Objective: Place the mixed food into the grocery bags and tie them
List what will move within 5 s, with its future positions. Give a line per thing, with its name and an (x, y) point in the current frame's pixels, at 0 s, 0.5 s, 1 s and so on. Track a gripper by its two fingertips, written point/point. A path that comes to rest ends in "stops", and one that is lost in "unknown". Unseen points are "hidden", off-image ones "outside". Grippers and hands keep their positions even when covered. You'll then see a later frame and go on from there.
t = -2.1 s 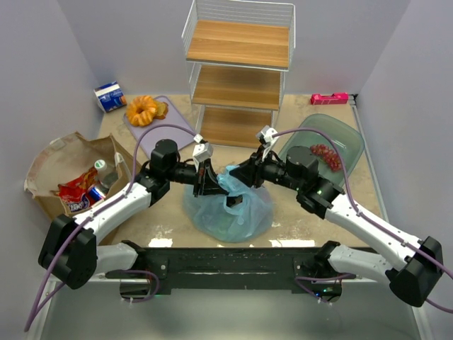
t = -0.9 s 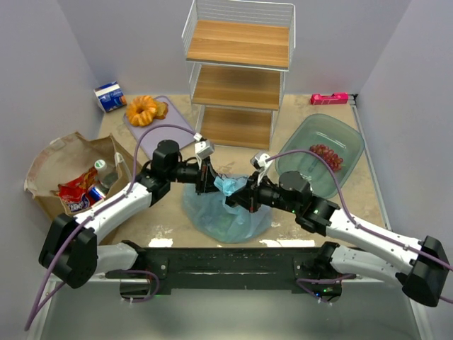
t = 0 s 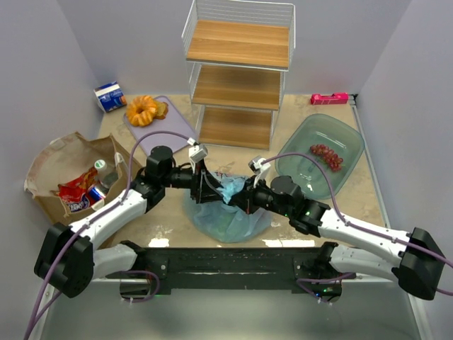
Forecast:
robot's left gripper: (223, 188)/(225, 198) (224, 191)/(226, 204) (226, 194)/(227, 196) (227, 191)/(228, 195) (229, 198)/(230, 204) (229, 200)/(229, 200) (225, 196)/(225, 196) stops
robot's right gripper: (229, 198)/(230, 198) (229, 198)/(229, 198) (230, 199)/(230, 199) (233, 200)/(233, 200) (234, 201)/(235, 200) (236, 202)/(236, 202) (232, 202)/(232, 202) (235, 206)/(245, 197) (227, 195)/(234, 189) (235, 206)/(235, 206) (232, 198)/(232, 197)

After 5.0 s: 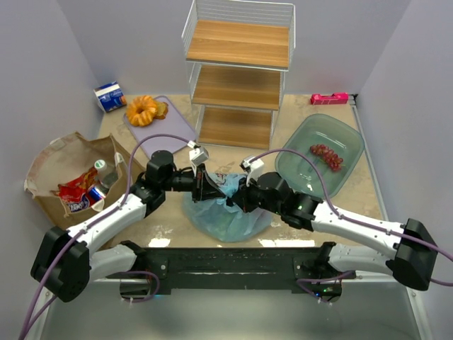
light blue plastic bag: (228, 208) (228, 208) (228, 209) (228, 209) (228, 209) (228, 208) (228, 208) (229, 208) (231, 209) (234, 209) (239, 209)
robot's left gripper: (226, 194)/(226, 194) (224, 191)/(224, 191) (226, 193)/(226, 193) (225, 193)/(225, 193) (225, 193)/(225, 193) (225, 193)/(225, 193) (226, 194)/(226, 194) (229, 199)/(229, 199) (233, 203)/(233, 203) (218, 182)/(228, 202) (236, 202)/(244, 216)
robot's right gripper: (232, 197)/(232, 197) (236, 204)/(248, 197) (231, 187)/(244, 184) (224, 179)/(235, 179) (222, 187)/(234, 189) (224, 194)/(237, 196) (224, 191)/(235, 196) (220, 186)/(230, 193) (225, 190)/(225, 190) (235, 186)/(235, 186) (245, 180)/(245, 180)

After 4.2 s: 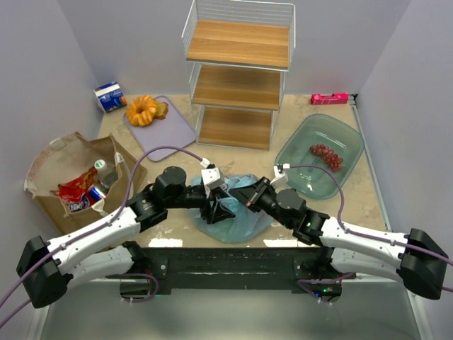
light blue plastic bag: (232, 209) (236, 209) (241, 209) (243, 209) (230, 206) (229, 209) (229, 212) stops
robot's left gripper: (231, 199)/(235, 214) (223, 181)/(233, 196) (247, 210)/(253, 224) (243, 206)/(248, 222) (225, 185)/(231, 195) (231, 175)/(236, 187) (234, 182)/(236, 194) (236, 190)/(237, 200) (238, 190)/(238, 199) (239, 194)/(238, 197) (238, 196)/(238, 196)
robot's right gripper: (230, 191)/(230, 191) (242, 184)/(242, 184) (238, 181)/(238, 181) (237, 174)/(237, 174) (236, 185)/(236, 184) (237, 190)/(237, 190) (237, 193)/(237, 192) stops

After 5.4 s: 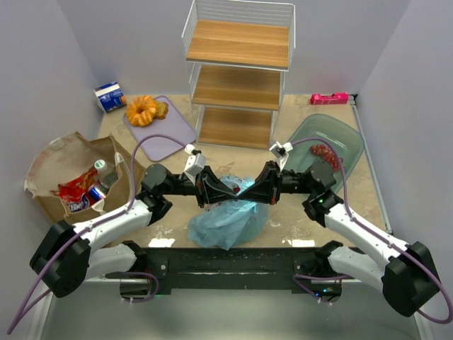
light blue plastic bag: (229, 214) (229, 215) (229, 215) (230, 215) (229, 215) (229, 214) (231, 213) (239, 209) (249, 208) (258, 211) (266, 209)
robot's left gripper: (238, 196)/(238, 196) (238, 195)/(238, 195) (238, 195)/(238, 195) (237, 191)/(237, 191) (237, 190)/(237, 190) (237, 190)/(237, 190) (232, 179)/(232, 179) (224, 162)/(224, 162) (197, 176)/(197, 176) (180, 146)/(180, 146) (232, 186)/(240, 202)
robot's right gripper: (238, 196)/(238, 196) (242, 201)/(242, 194) (249, 203)/(253, 190) (259, 210)/(264, 201) (247, 216)/(252, 208) (244, 207)/(247, 205) (254, 206)/(255, 205) (271, 179)/(271, 179) (283, 183)/(283, 183) (300, 159)/(301, 160) (289, 169)/(289, 169)

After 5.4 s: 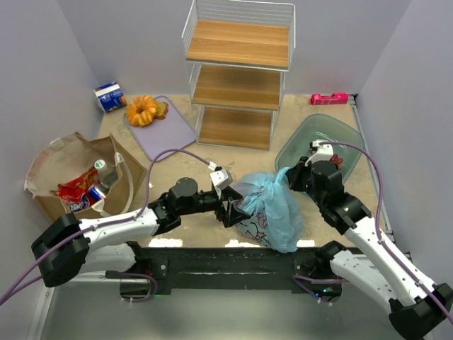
light blue plastic bag: (269, 210) (266, 208) (250, 201) (240, 205) (239, 205) (243, 207) (240, 203) (237, 195) (234, 188) (172, 116) (95, 117)
robot's left gripper: (242, 197)/(251, 215) (249, 203)/(249, 203) (220, 166)/(220, 166) (200, 191)/(200, 191) (195, 191)/(195, 191) (190, 184)/(198, 186) (234, 159)/(252, 177) (237, 179)/(252, 198) (238, 182)/(238, 182) (148, 96)/(148, 96) (25, 80)/(25, 80)
robot's right gripper: (287, 171)/(287, 171) (286, 172)/(287, 172) (285, 159)/(286, 159) (280, 183)/(281, 183) (281, 182)/(281, 182) (286, 179)/(290, 179) (277, 171)/(298, 164) stops

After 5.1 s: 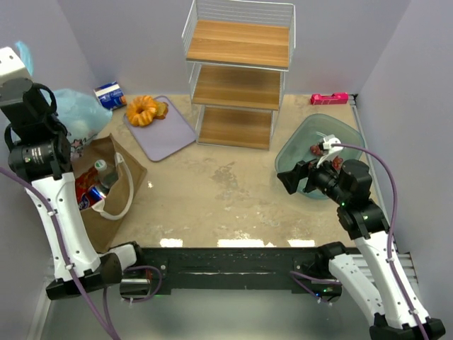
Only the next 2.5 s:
light blue plastic bag: (73, 118) (86, 147) (84, 159) (80, 161) (79, 163) (77, 164)
robot's left gripper: (21, 104)/(21, 104) (73, 154)/(73, 154) (80, 177)/(80, 177) (49, 176)/(76, 155) (79, 114)/(112, 108) (154, 121)/(181, 129)
robot's right gripper: (279, 173)/(300, 165) (279, 174)/(300, 165) (279, 174)/(301, 165) (280, 174)/(301, 165) (286, 158)/(311, 154) (296, 149)/(323, 146)

